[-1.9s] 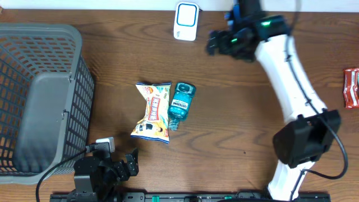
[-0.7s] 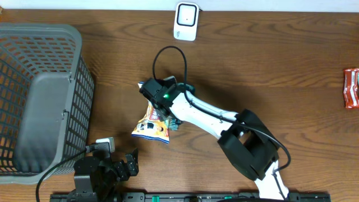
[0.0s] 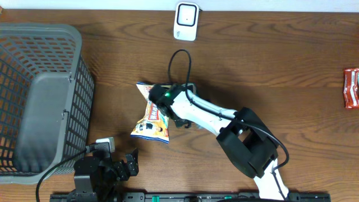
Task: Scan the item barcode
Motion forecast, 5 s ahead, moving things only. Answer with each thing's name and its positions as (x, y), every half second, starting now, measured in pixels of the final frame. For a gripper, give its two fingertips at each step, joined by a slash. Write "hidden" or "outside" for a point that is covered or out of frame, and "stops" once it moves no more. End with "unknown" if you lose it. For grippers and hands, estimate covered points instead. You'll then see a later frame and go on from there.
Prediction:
teal mouthwash bottle: (188, 104) (190, 104) (193, 105) (197, 105) (204, 104) (210, 103) (213, 101) (220, 99) (220, 98) (219, 98) (217, 97)
robot's right gripper: (189, 118)/(212, 112) (178, 105)/(201, 97) (190, 98)/(204, 92) (191, 103)/(202, 99) (200, 104)/(212, 100) (201, 107)/(210, 102) (209, 101)/(214, 99) (215, 98)/(225, 95) (214, 97)/(225, 93) (210, 92)/(219, 89) (211, 94)/(219, 91)

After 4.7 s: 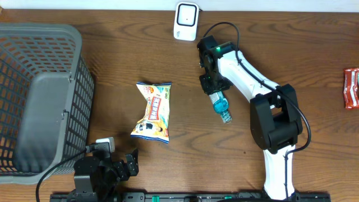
teal mouthwash bottle: (217, 98) (216, 96) (216, 98) (213, 100) (208, 96) (212, 100) (210, 99) (208, 98) (206, 98) (206, 97) (210, 97)
robot's right gripper: (210, 92)/(218, 90) (211, 90)/(219, 88) (210, 96)/(219, 93) (211, 97)/(216, 96) (206, 94)/(210, 93) (207, 102)/(218, 99) (206, 109)/(212, 107) (206, 109)/(221, 105) (201, 104)/(209, 103) (199, 92)/(211, 89) (198, 96)/(221, 91)

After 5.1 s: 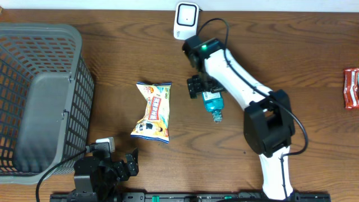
teal mouthwash bottle: (211, 97) (211, 97) (211, 97) (211, 97) (211, 97) (212, 99) (202, 106) (193, 110) (194, 92) (201, 92) (203, 89)
robot's right gripper: (198, 96)/(224, 91) (206, 102)/(229, 102) (203, 103)/(222, 102) (209, 105)/(215, 105) (210, 107)/(215, 106) (214, 108)/(219, 106) (207, 111)/(213, 108) (192, 121)/(196, 119) (192, 99)/(198, 97) (201, 106)/(216, 100) (202, 102)/(215, 97)

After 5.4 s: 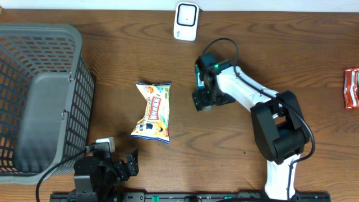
teal mouthwash bottle: (204, 85) (205, 84) (204, 84) (199, 83) (198, 83) (200, 85) (201, 87) (200, 87) (197, 86) (192, 86) (191, 82)
robot's right gripper: (200, 107)/(223, 102) (200, 87)/(221, 92) (197, 91)/(212, 95) (201, 91)/(206, 92) (201, 92)/(207, 92) (202, 99)/(209, 97) (202, 104)/(212, 100) (203, 101)/(208, 99) (197, 109)/(201, 108) (195, 103)/(196, 102) (195, 98)/(197, 96)

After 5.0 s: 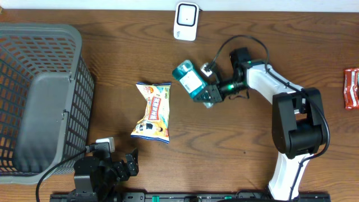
teal mouthwash bottle: (191, 82) (188, 48) (186, 16) (187, 13) (195, 20) hidden (353, 79) hidden hidden (356, 81) (356, 81)
yellow and white snack bag: (153, 112) (153, 112) (153, 112) (153, 112) (153, 112) (153, 112) (153, 112) (153, 112) (153, 112) (153, 112) (168, 113)
red snack packet: (352, 88) (352, 88) (352, 88) (352, 88) (352, 88) (352, 88) hidden hidden hidden (358, 109) (358, 109)
robot's right gripper: (195, 98)/(197, 96) (194, 57)/(198, 53) (197, 25)/(201, 21) (200, 21)/(204, 17) (210, 28)/(214, 22) (300, 29)/(308, 26) (343, 77)/(351, 77) (335, 55)/outside (209, 33)/(236, 32) (138, 100)/(163, 89) (170, 115)/(175, 114)

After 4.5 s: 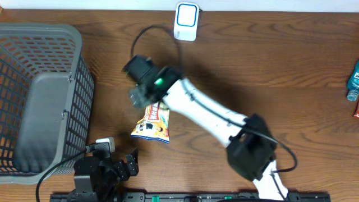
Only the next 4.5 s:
yellow and white snack bag: (153, 112) (168, 113) (179, 103) (197, 94) (213, 95) (227, 117) (220, 89) (215, 52) (212, 31) (209, 15)
robot's right gripper: (138, 100)/(163, 89) (170, 115)/(175, 114) (177, 111)/(177, 111) (195, 101)/(195, 101) (208, 97)/(208, 97) (226, 120)/(226, 120) (220, 89)/(220, 89) (220, 53)/(220, 53) (209, 16)/(209, 16) (205, 10)/(205, 10)

